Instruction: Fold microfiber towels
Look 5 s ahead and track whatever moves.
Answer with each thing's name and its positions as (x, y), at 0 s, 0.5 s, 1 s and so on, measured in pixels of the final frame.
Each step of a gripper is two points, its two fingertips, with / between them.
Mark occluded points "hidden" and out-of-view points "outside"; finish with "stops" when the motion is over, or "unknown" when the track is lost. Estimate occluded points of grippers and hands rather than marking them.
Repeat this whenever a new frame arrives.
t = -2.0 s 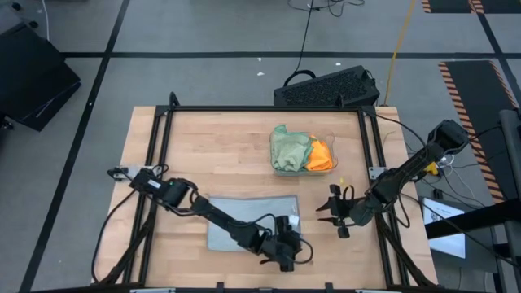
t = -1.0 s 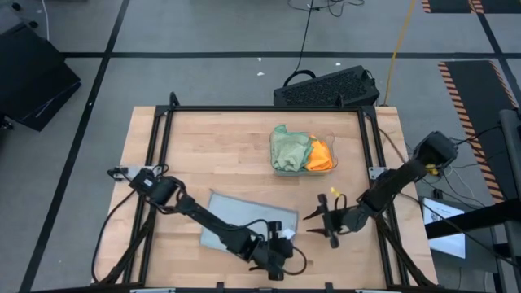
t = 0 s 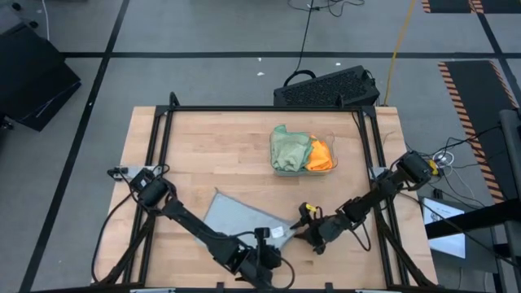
light blue microfiber towel: (243, 230) (250, 222) (256, 213) (257, 202) (259, 217) (258, 227) (258, 224) (258, 222) stops
robot's left gripper: (279, 255)/(279, 256) (273, 249)/(273, 249) (260, 209)/(260, 210) (254, 194)/(254, 196) (261, 236)/(261, 236) (255, 252)/(255, 253) (251, 231)/(252, 233) (247, 215)/(248, 217) (244, 208)/(245, 209) (244, 205)/(245, 208) (245, 202)/(249, 209)
robot's right gripper: (293, 234)/(290, 226) (289, 236)/(289, 235) (283, 203)/(283, 203) (289, 187)/(289, 187) (294, 224)/(294, 223) (287, 238)/(287, 237) (283, 219)/(283, 218) (278, 206)/(278, 205) (276, 205)/(276, 204) (275, 202)/(275, 198) (274, 216)/(274, 209)

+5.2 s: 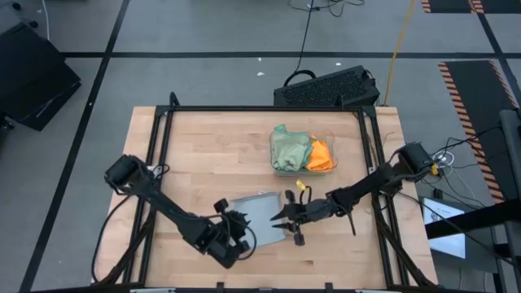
robot's left gripper: (247, 213)/(250, 219) (237, 217)/(238, 219) (242, 210)/(242, 210) (233, 201)/(233, 201) (236, 204)/(236, 204) (241, 238)/(241, 244) (240, 239)/(239, 253) (239, 236)/(239, 239) (240, 236)/(241, 236) (242, 232)/(242, 233) (242, 231)/(242, 231)
robot's right gripper: (271, 224)/(271, 219) (270, 226)/(270, 225) (267, 225)/(267, 225) (265, 222)/(265, 221) (266, 221)/(266, 221) (279, 234)/(279, 231) (283, 239)/(283, 235) (282, 235)/(281, 232) (286, 245)/(283, 233) (279, 249)/(276, 235) (277, 238)/(276, 230)

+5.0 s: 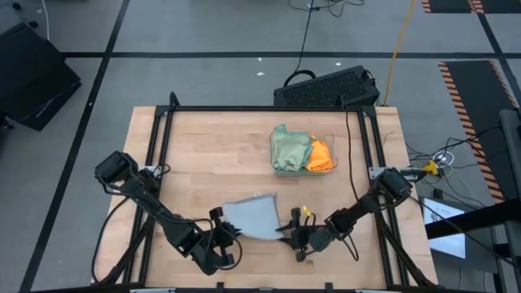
light blue microfiber towel: (253, 217) (256, 220) (259, 222) (261, 225) (262, 223) (262, 223) (260, 222) (259, 222) (261, 223) stops
robot's left gripper: (242, 231)/(242, 231) (239, 233)/(240, 234) (237, 230)/(238, 231) (241, 226)/(241, 228) (241, 213)/(243, 217) (245, 203)/(248, 211) (247, 212)/(248, 216) (240, 210)/(241, 213) (249, 223)/(250, 227) (256, 227)/(257, 242) (257, 222)/(258, 232)
robot's right gripper: (277, 238)/(276, 230) (277, 239)/(276, 238) (277, 232)/(277, 232) (279, 228)/(279, 227) (279, 223)/(279, 220) (280, 220)/(281, 212) (270, 225)/(270, 220) (272, 222)/(272, 220) (276, 221)/(276, 218) (289, 224)/(288, 221) (293, 225)/(293, 222)

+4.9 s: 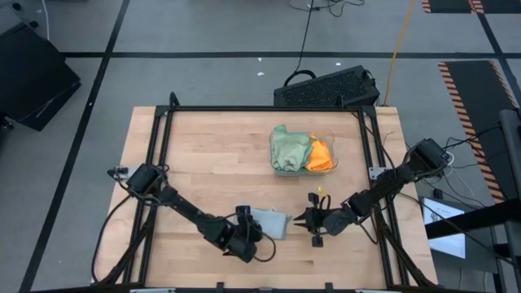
light blue microfiber towel: (262, 223) (267, 219) (272, 217) (278, 218) (288, 217) (296, 215) (299, 207) (297, 202) (299, 196) (302, 191) (307, 173)
robot's left gripper: (257, 221)/(258, 233) (261, 220)/(261, 221) (266, 214)/(266, 216) (269, 212)/(269, 214) (282, 215)/(281, 217) (293, 214)/(293, 216) (300, 209)/(299, 211) (299, 202)/(299, 204) (291, 193)/(291, 205) (280, 190)/(279, 204) (278, 178)/(280, 194)
robot's right gripper: (294, 224)/(294, 221) (285, 230)/(285, 224) (285, 235)/(285, 218) (292, 232)/(292, 214) (299, 220)/(298, 203) (309, 224)/(302, 202) (301, 220)/(294, 198) (293, 216)/(289, 201) (293, 207)/(291, 202) (297, 202)/(296, 199) (307, 163)/(308, 161)

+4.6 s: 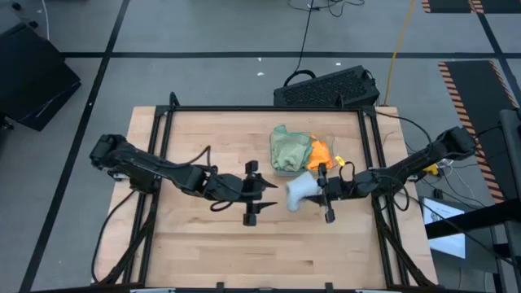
light blue microfiber towel: (302, 190) (308, 169) (314, 149) (318, 136) (310, 150) (318, 157) (318, 156) (317, 154) (322, 153) (317, 155) (317, 155)
robot's left gripper: (278, 188)/(277, 202) (276, 174)/(280, 190) (274, 153)/(279, 168) (280, 140)/(284, 155) (285, 137)/(288, 153) (294, 145)/(296, 161) (304, 141)/(306, 159) (306, 144)/(306, 161) (309, 142)/(310, 161) (309, 147)/(311, 166) (313, 150)/(312, 169)
robot's right gripper: (298, 196)/(297, 194) (311, 154)/(312, 152) (321, 138)/(321, 136) (320, 131)/(321, 130) (306, 153)/(307, 152) (321, 158)/(321, 156) (315, 162)/(315, 161) (316, 159)/(316, 157) (321, 159)/(321, 157) (316, 161)/(316, 159) (316, 161)/(315, 159)

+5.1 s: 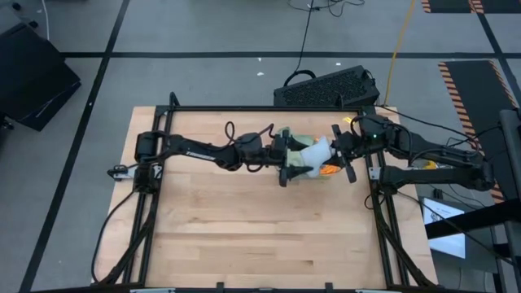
light blue microfiber towel: (317, 155) (319, 151) (318, 148) (317, 145) (317, 142) (319, 129) (325, 140) (325, 143) (325, 147) (324, 149) (322, 151)
robot's left gripper: (313, 149)/(313, 169) (312, 148)/(313, 169) (312, 145)/(313, 166) (312, 149)/(312, 160) (311, 146)/(311, 149) (313, 131)/(313, 132) (322, 142)/(323, 143) (318, 144)/(320, 145) (323, 145)/(325, 146) (317, 145)/(319, 146) (320, 150)/(321, 151)
robot's right gripper: (316, 161)/(316, 159) (319, 156)/(318, 154) (316, 154)/(315, 152) (315, 154)/(315, 152) (318, 152)/(317, 146) (335, 144)/(338, 131) (337, 142)/(339, 130) (339, 143)/(341, 130) (343, 144)/(346, 131) stops

